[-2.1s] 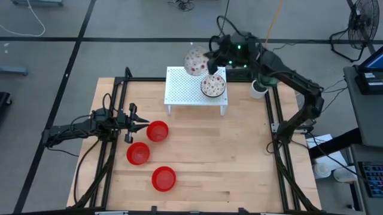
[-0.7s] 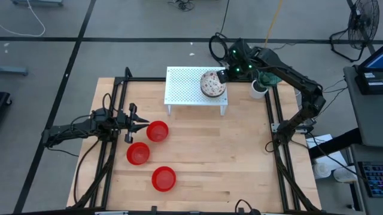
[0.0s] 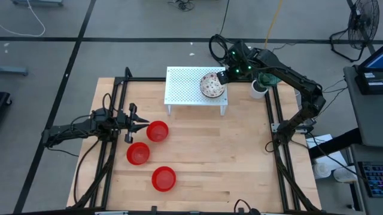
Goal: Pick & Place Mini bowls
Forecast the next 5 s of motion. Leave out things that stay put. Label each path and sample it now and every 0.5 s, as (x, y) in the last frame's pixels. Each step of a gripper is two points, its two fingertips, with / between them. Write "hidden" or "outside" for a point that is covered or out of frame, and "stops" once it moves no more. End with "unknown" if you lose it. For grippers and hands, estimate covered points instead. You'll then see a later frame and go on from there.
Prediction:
robot's left gripper: (150, 122)/(149, 125) (150, 122)/(149, 125) (150, 122)/(149, 125) (150, 122)/(149, 125) (150, 122)/(149, 125) (150, 122)/(149, 125) (147, 119)/(147, 122) (146, 119)/(146, 122) (147, 109)/(147, 111) (153, 115)/(158, 118) (146, 127)/(154, 130)
robot's right gripper: (221, 80)/(221, 80) (218, 71)/(220, 70) (211, 74)/(212, 72) (233, 108)/(233, 105) (250, 124)/(249, 121) (249, 129)/(248, 125) (240, 134)/(240, 132) (241, 131)/(241, 128) stops

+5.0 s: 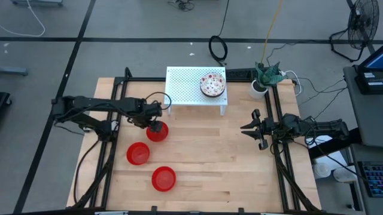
robot's left gripper: (146, 127)/(154, 130) (141, 128)/(149, 130) (142, 130)/(146, 131) (143, 127)/(144, 128) (146, 126)/(148, 127) stops

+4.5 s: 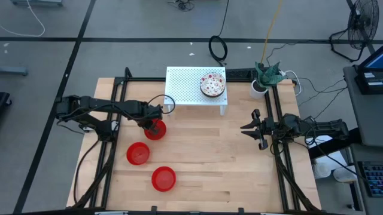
red mini bowl: (155, 130) (156, 130) (156, 131) (157, 132) (157, 133) (158, 129) (165, 103) (171, 78) (172, 80) (174, 83) (177, 88)
robot's left gripper: (147, 124)/(148, 126) (147, 125)/(148, 126) (147, 127)/(148, 128) (147, 130)/(148, 131) (147, 131)/(147, 131) (149, 129)/(149, 129) (159, 108)/(159, 108) (161, 74)/(161, 74) (167, 78)/(167, 78) (164, 83)/(164, 83) (167, 87)/(168, 87)

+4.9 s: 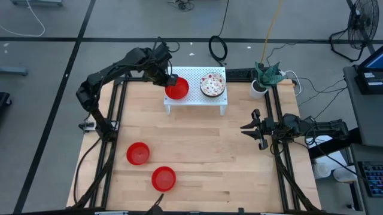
robot's left gripper: (167, 86)/(167, 86) (167, 87)/(169, 87) (167, 87)/(171, 88) (158, 86)/(162, 87) (150, 110)/(154, 112) (141, 133)/(144, 136) (129, 139)/(134, 142) (129, 148)/(133, 150) (125, 150)/(130, 152) (128, 151)/(133, 152) (137, 149)/(141, 150)

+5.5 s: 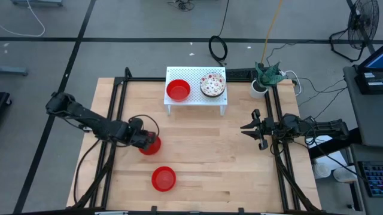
red mini bowl: (150, 144) (150, 145) (150, 146) (149, 146) (152, 146) (158, 145) (164, 143) (162, 143) (160, 143) (156, 140) (156, 140)
robot's left gripper: (143, 134)/(147, 135) (143, 130)/(147, 131) (141, 141)/(145, 142) (135, 148)/(140, 149) (143, 145)/(147, 145) (152, 135)/(156, 136) (159, 135)/(162, 136) (152, 142)/(156, 144) (149, 137)/(152, 138) stops

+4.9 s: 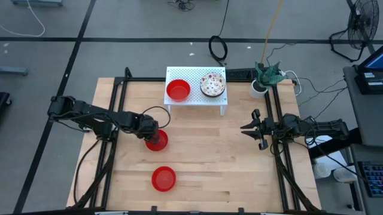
red mini bowl: (156, 140) (156, 140) (156, 140) (157, 139) (157, 136) (160, 114) (168, 86) (175, 81) (178, 85) stops
robot's left gripper: (147, 135)/(150, 137) (147, 135)/(150, 137) (149, 136)/(149, 136) (149, 136)/(149, 136) (150, 132)/(150, 133) (151, 106)/(151, 106) (161, 83)/(161, 83) (168, 81)/(168, 81) (168, 83)/(169, 83) (167, 83)/(168, 83) (170, 83)/(171, 83)

